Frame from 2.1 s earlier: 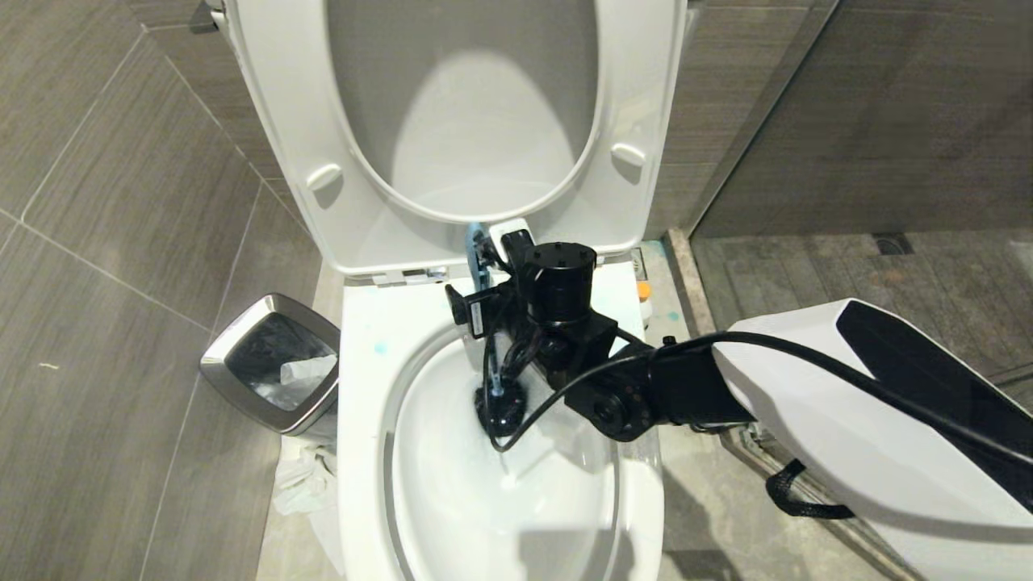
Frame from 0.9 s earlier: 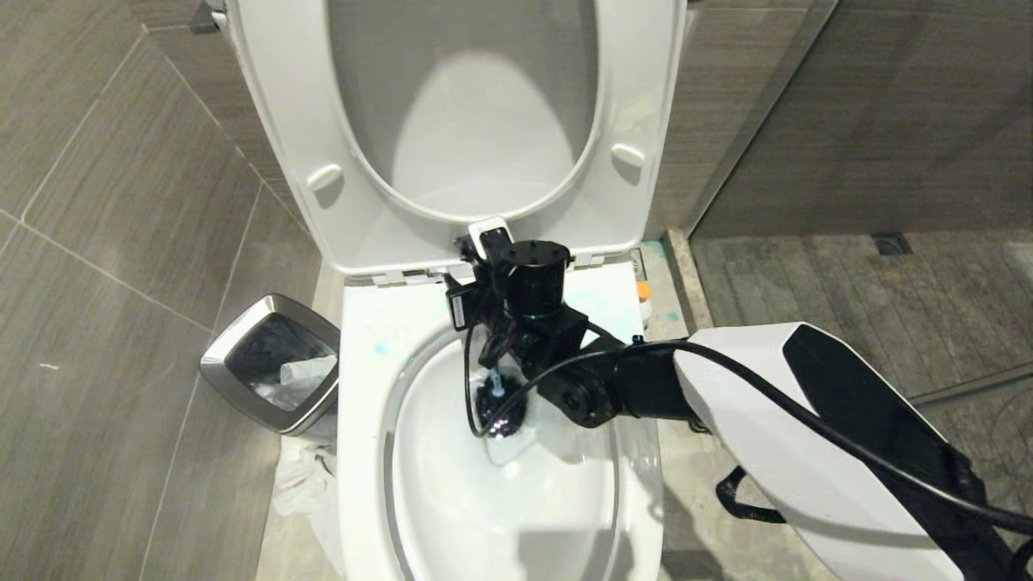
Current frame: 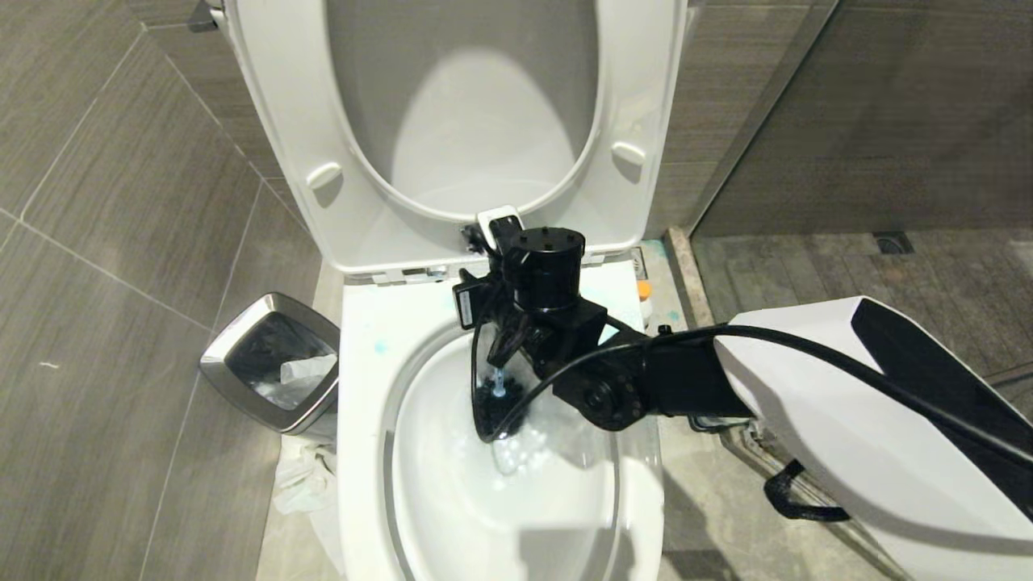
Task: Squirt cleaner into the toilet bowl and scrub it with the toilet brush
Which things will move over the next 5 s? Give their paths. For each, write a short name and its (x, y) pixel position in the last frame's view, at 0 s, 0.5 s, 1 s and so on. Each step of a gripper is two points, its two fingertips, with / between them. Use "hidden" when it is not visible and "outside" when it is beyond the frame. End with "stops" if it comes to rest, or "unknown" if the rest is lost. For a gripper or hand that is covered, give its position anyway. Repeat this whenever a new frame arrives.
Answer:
blue-handled toilet brush: (494, 344) (498, 348) (513, 358) (524, 357) (520, 346) (513, 341) (509, 343) (507, 344) hidden hidden hidden
robot's right gripper: (464, 264)/(489, 257) (474, 272)/(489, 267) (474, 293)/(491, 283) (489, 288)/(507, 279) (486, 252)/(507, 244) (478, 253)/(499, 245) (474, 253)/(495, 245) (466, 276)/(486, 269) (453, 307)/(469, 300) (454, 339)/(468, 333) (454, 287)/(470, 280)

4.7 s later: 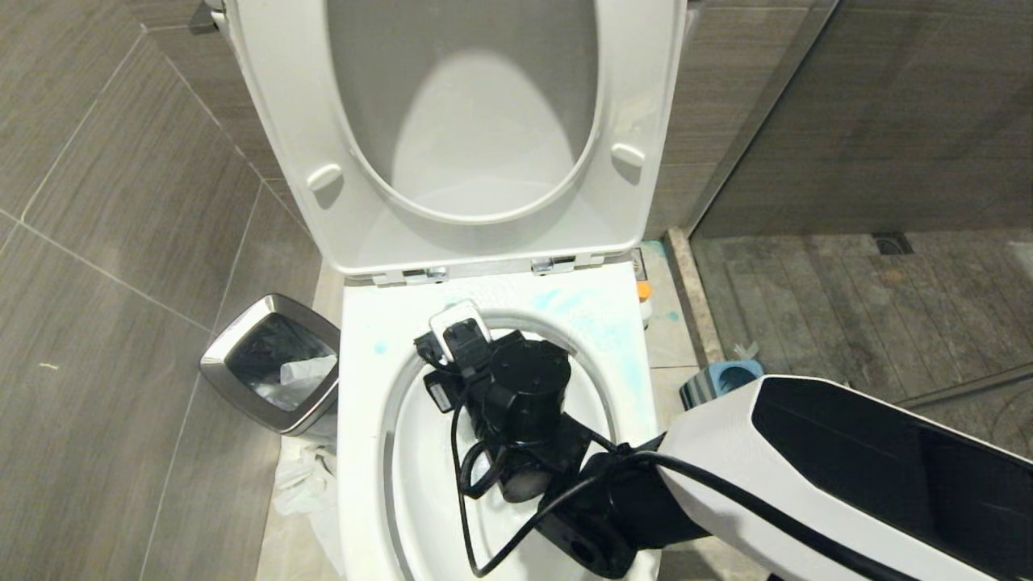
robot's right gripper: (450, 329)/(464, 322) (457, 280)/(473, 274) (456, 323)/(471, 317) (453, 315)/(468, 309) (467, 278)/(484, 273) (468, 306)/(483, 301) (467, 315)/(483, 310) (467, 317)/(483, 312) (468, 320)/(483, 315) (468, 326)/(483, 321) (477, 336)/(491, 331)

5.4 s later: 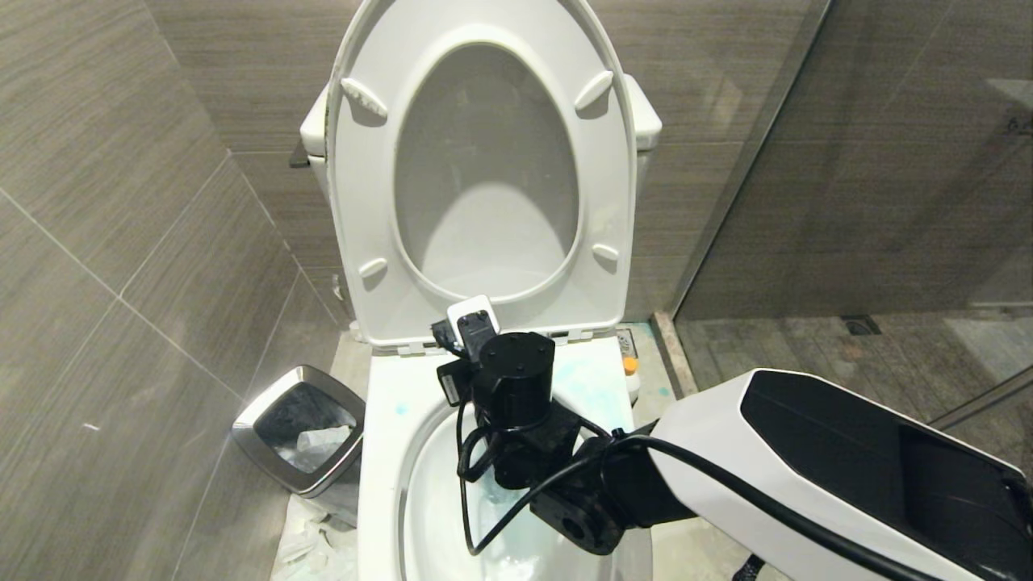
robot's right gripper: (470, 330)/(484, 325) (427, 347)/(441, 341) (411, 418)/(426, 410) (456, 453)/(471, 444) (533, 385)/(547, 380) (521, 335)/(536, 331) (480, 330)/(493, 326) (451, 349)/(465, 344) stops

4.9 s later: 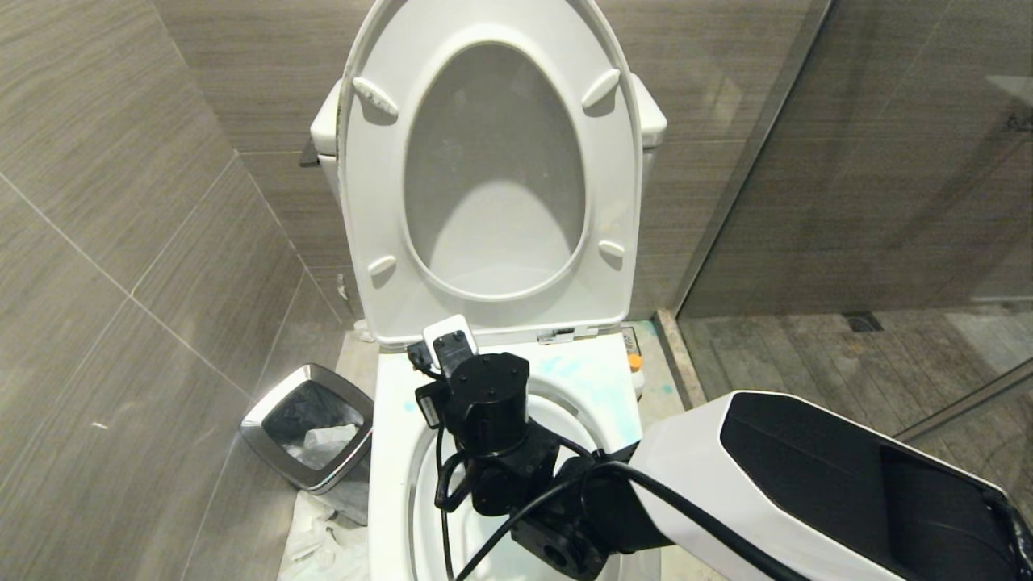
blue-handled toilet brush: hidden hidden hidden hidden hidden hidden hidden hidden hidden (417, 453) (445, 490)
robot's right gripper: (451, 348)/(465, 343) (451, 347)/(465, 342) (452, 346)/(465, 341) (452, 346)/(466, 341) (451, 346)/(465, 342) (452, 345)/(466, 341) (454, 353)/(467, 347) (469, 341)/(482, 335) (436, 324)/(449, 319) (388, 390)/(402, 384) (421, 453)/(435, 445)

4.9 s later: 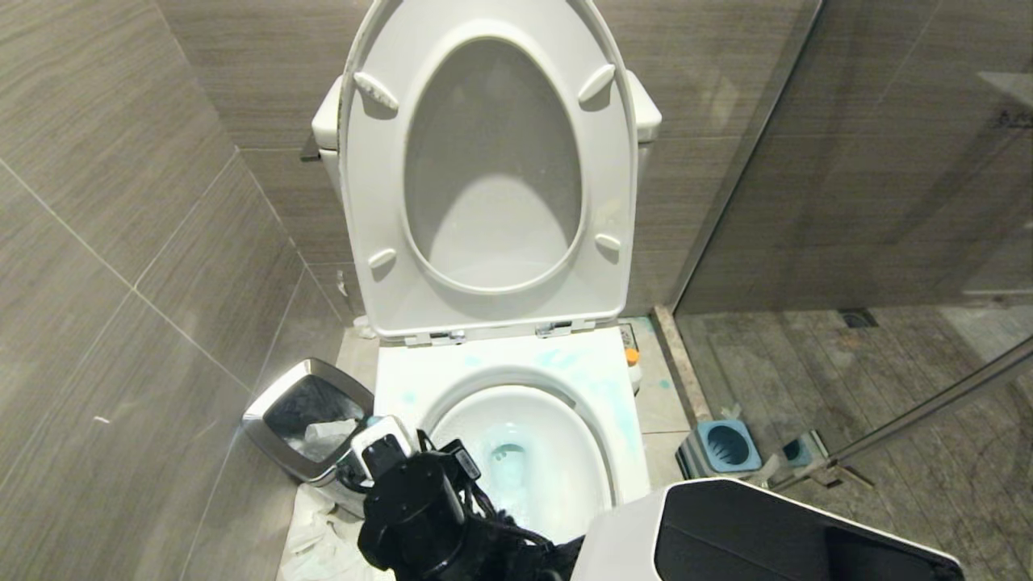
blue-handled toilet brush: (429, 499) (489, 466) (507, 418) (481, 389) (430, 418) (427, 466) (471, 485) (507, 450) (507, 410) (485, 446) (460, 493)
robot's right gripper: (407, 446)/(420, 437) (471, 418)/(484, 412) (500, 347)/(513, 342) (467, 322)/(479, 318) (409, 356)/(422, 350) (396, 411)/(410, 405) (447, 435)/(461, 428) (507, 377)/(521, 373) (491, 343)/(504, 339) (421, 362)/(435, 357) (396, 445)/(411, 437)

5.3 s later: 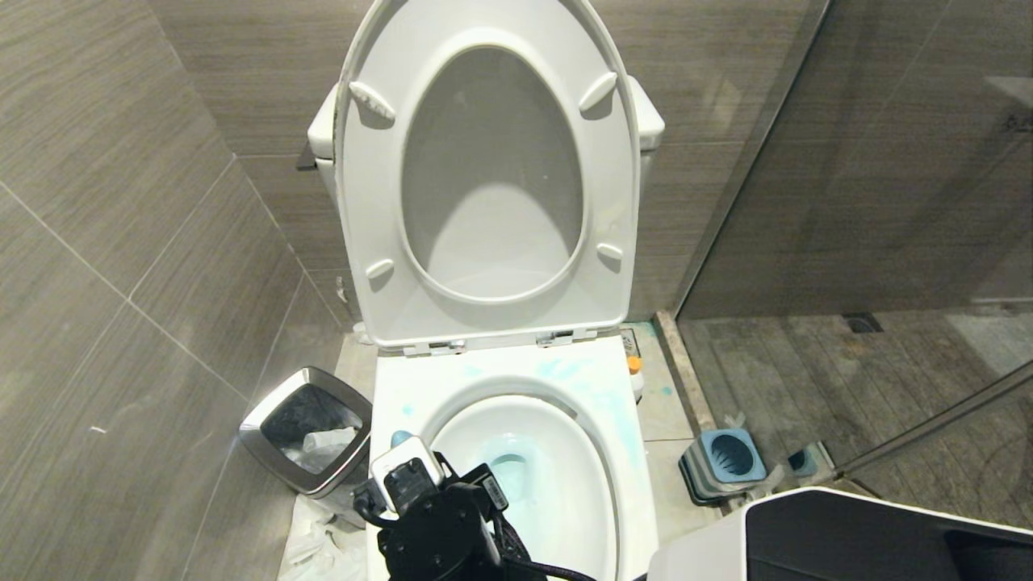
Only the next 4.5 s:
blue-handled toilet brush: (447, 518) (464, 487) (468, 442) (446, 450) (407, 492) (452, 499) (505, 495) (497, 451) (476, 436) (477, 445)
robot's right gripper: (421, 463)/(436, 454) (488, 423)/(501, 417) (471, 371)/(484, 366) (422, 373)/(435, 367) (376, 429)/(389, 421) (406, 494)/(421, 484) (486, 441)/(500, 434) (477, 383)/(490, 378) (452, 374)/(464, 369) (449, 387)/(461, 382)

